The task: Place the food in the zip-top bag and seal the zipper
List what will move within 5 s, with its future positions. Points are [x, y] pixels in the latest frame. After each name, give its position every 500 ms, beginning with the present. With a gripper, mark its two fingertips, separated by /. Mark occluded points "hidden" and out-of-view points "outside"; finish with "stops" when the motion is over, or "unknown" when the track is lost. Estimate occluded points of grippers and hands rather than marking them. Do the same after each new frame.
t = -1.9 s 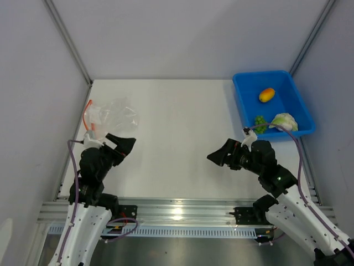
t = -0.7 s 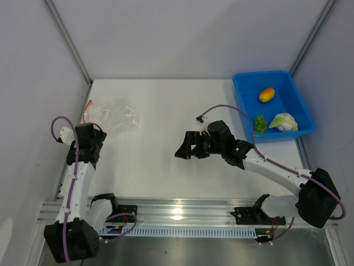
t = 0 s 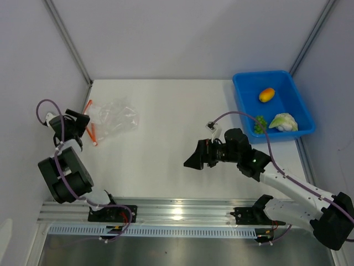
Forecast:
clear zip-top bag with orange zipper: [110, 119] [110, 119] [111, 119] [114, 116] [118, 117] [133, 124] [153, 138] [166, 151] [166, 156] stops
robot's left gripper: [80, 131]/[87, 116] [86, 128]/[93, 114] [88, 127]/[93, 114] [94, 123]/[95, 119] [100, 116]/[100, 116] [118, 114]/[118, 114] [145, 136]/[145, 136] [153, 149]/[153, 149] [156, 149]/[156, 149] [160, 151]/[160, 151] [160, 150]/[160, 150]
robot's right gripper: [184, 164]/[195, 160] [195, 157]/[206, 155] [196, 158]/[206, 156] [196, 158]/[207, 157] [198, 159]/[210, 158] [202, 155]/[214, 157] [191, 145]/[204, 145] [164, 136]/[180, 137] [154, 137]/[173, 138] stops

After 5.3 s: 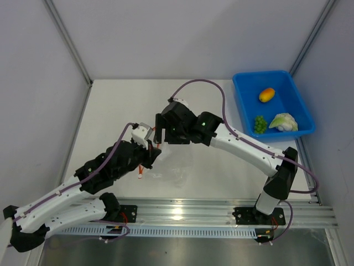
clear zip-top bag with orange zipper: [166, 157] [161, 160] [168, 162] [172, 164] [171, 163] [166, 158] [159, 157] [159, 155] [163, 155] stops
robot's left gripper: [161, 150]/[161, 150] [157, 149]/[160, 150] [135, 144]/[150, 148] [150, 149]/[163, 154] [159, 157]/[161, 157] [156, 144]/[156, 144] [158, 147]/[158, 147] [161, 142]/[161, 142] [165, 142]/[165, 142] stops
robot's right gripper: [155, 140]/[173, 140] [162, 144]/[162, 144] [170, 148]/[170, 148] [169, 149]/[169, 149] [169, 149]/[169, 149] [177, 143]/[177, 143] [173, 144]/[188, 144] [222, 105]/[238, 114] [263, 100]/[278, 113] [276, 111]/[291, 121] [276, 121]/[291, 129]

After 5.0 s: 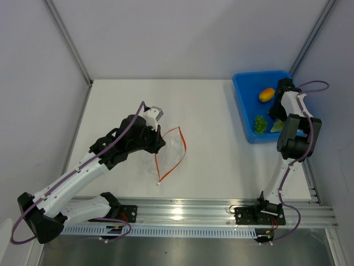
clear zip-top bag with orange zipper: [163, 155] [164, 155] [168, 155] [173, 155] [177, 154] [178, 150] [179, 148] [178, 149] [175, 147] [174, 148] [180, 155]
white cauliflower with green leaves: [284, 125] [285, 125] [259, 120] [230, 113] [204, 115] [193, 126] [185, 134] [184, 140] [185, 146] [183, 150] [178, 165]
robot's left gripper: [165, 143]/[165, 143] [166, 144]/[166, 144] [168, 143]/[168, 143] [172, 143]/[172, 143] [176, 141]/[176, 141] [177, 134]/[177, 134] [176, 135]/[176, 135] [174, 136]/[174, 136] [176, 134]/[176, 134] [178, 138]/[178, 138] [177, 139]/[177, 139]
robot's right gripper: [276, 121]/[291, 129] [281, 125]/[288, 128] [276, 107]/[283, 112] [228, 97]/[234, 102] [205, 118]/[208, 122] [192, 134]/[195, 139] [185, 135]/[189, 142] [183, 140]/[188, 146] [182, 149]/[188, 154] [176, 139]/[186, 146] [177, 135]/[189, 143]

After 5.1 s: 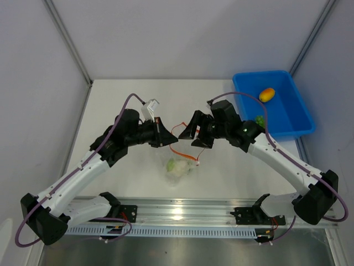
green grape bunch: [261, 124] hidden [261, 124] [261, 124] [261, 124] [261, 124] [261, 124] [261, 121] [262, 119] [258, 116] [245, 110]
robot's left gripper: [177, 139]/[177, 139] [176, 140]/[176, 140] [176, 142]/[176, 142] [174, 145]/[174, 145] [175, 147]/[175, 147] [176, 147]/[176, 147] [175, 148]/[175, 148] [174, 149]/[174, 149] [171, 152]/[171, 152] [170, 154]/[170, 154] [170, 154]/[170, 154]
robot's right gripper: [179, 137]/[191, 143] [214, 122]/[233, 129] [251, 111]/[268, 123] [259, 111]/[275, 122] [257, 119]/[272, 128] [254, 124]/[270, 132] [254, 123]/[265, 130] [255, 123]/[263, 127] [261, 116]/[267, 120] [265, 105]/[271, 109] [249, 96]/[256, 99]

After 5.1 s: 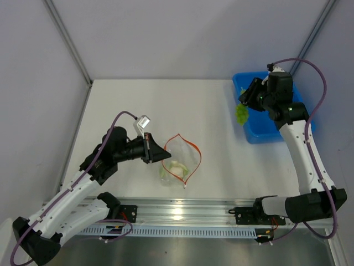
clear zip-top bag with orange zipper: [179, 160] [181, 161] [184, 164] [185, 169] [182, 173] [181, 172] [180, 171] [179, 171] [179, 170] stops
white cauliflower with green leaves: [175, 171] [175, 172] [177, 176] [179, 181] [179, 183] [178, 184] [178, 184] [178, 184] [177, 183] stops
green grape bunch: [242, 109] [208, 124] [191, 141] [185, 150] [181, 157] [182, 163] [182, 168] [182, 169] [184, 170] [184, 171] [182, 168]
robot's left gripper: [171, 154]/[171, 154] [174, 155]/[174, 155] [175, 155]/[175, 155] [177, 158]/[177, 158] [174, 161]/[174, 161] [172, 162]/[172, 162] [171, 162]/[171, 162] [170, 162]/[170, 162] [169, 159]/[169, 159] stops
robot's right gripper: [241, 98]/[247, 100] [204, 112]/[210, 110] [185, 138]/[190, 134] [179, 149]/[184, 144] [173, 156]/[178, 151] [177, 162]/[182, 157] [175, 163]/[180, 159] [174, 164]/[180, 160] [178, 165]/[184, 161] [174, 167]/[181, 163] [171, 164]/[185, 156]

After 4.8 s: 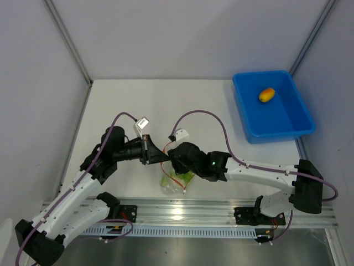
green grape bunch: [184, 171] [181, 165] [180, 164] [180, 164] [177, 165] [176, 167] [176, 168] stops
robot's right gripper: [173, 165]/[181, 160] [171, 163]/[187, 155] [176, 157]/[193, 149] [194, 137]/[215, 133] [233, 98]/[253, 105] [251, 87]/[266, 99] [260, 76]/[272, 88] [259, 84]/[270, 95] [260, 89]/[271, 100] [260, 94]/[271, 104] [261, 92]/[270, 100]

